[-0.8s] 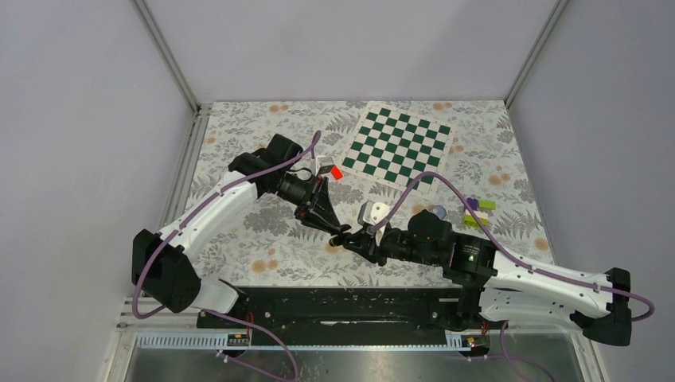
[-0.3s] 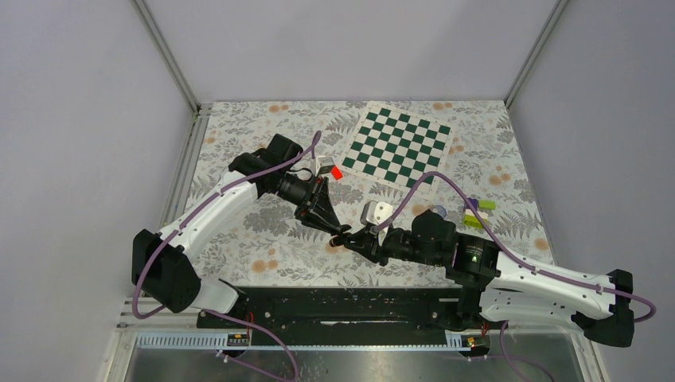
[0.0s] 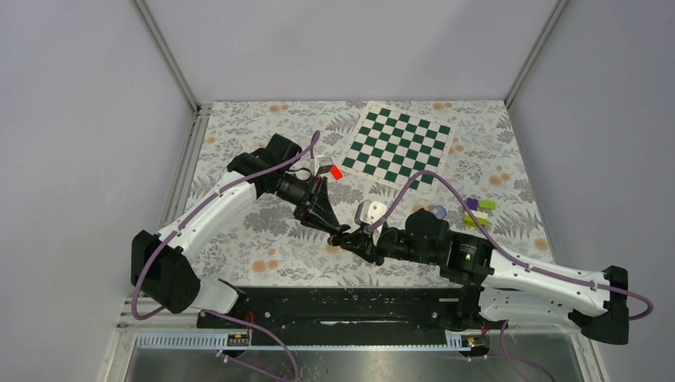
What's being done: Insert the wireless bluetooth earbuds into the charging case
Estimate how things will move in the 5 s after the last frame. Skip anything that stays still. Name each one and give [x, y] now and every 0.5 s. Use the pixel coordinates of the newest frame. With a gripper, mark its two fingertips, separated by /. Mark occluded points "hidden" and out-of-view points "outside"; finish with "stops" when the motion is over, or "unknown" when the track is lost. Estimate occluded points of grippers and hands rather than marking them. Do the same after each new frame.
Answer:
black earbud charging case: [339, 237] [339, 238] [339, 239] [340, 239] [341, 240] [340, 240] [340, 240] [341, 239] [356, 210] [361, 194] [360, 196]
robot's left gripper: [337, 231]/[340, 228] [337, 231]/[340, 228] [337, 231]/[340, 229] [337, 232]/[340, 229] [337, 232]/[340, 230] [337, 232]/[340, 230] [337, 233]/[340, 230] [337, 232]/[341, 229] [351, 204]/[352, 200] [353, 189]/[352, 185] [352, 191]/[351, 187]
robot's right gripper: [341, 245]/[343, 239] [339, 244]/[340, 238] [337, 245]/[338, 239] [337, 252]/[341, 234] [352, 247]/[357, 229] [335, 252]/[335, 252] [335, 245]/[335, 245] [342, 245]/[342, 245] [378, 224]/[389, 222] [351, 211]/[358, 208] [353, 206]/[358, 200]

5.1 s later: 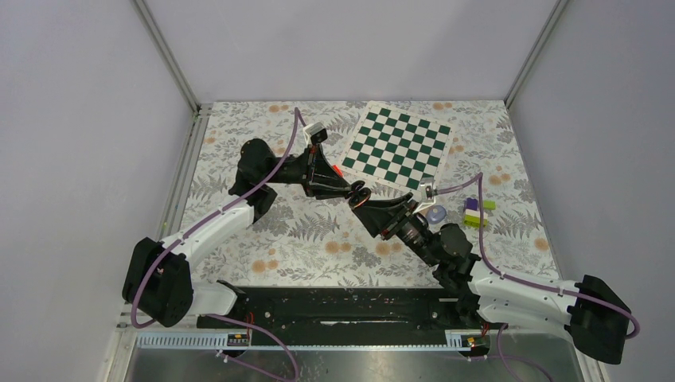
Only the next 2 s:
black earbud charging case: [360, 196] [358, 196] [354, 196] [347, 214] [343, 225]
robot's left gripper: [352, 191]/[351, 187] [350, 196]/[351, 192] [348, 195]/[349, 192] [343, 217]/[346, 214] [325, 222]/[346, 211]
robot's right gripper: [353, 206]/[358, 200] [353, 210]/[361, 199] [376, 205]/[387, 197] [401, 226]/[419, 229] [405, 232]/[429, 238]

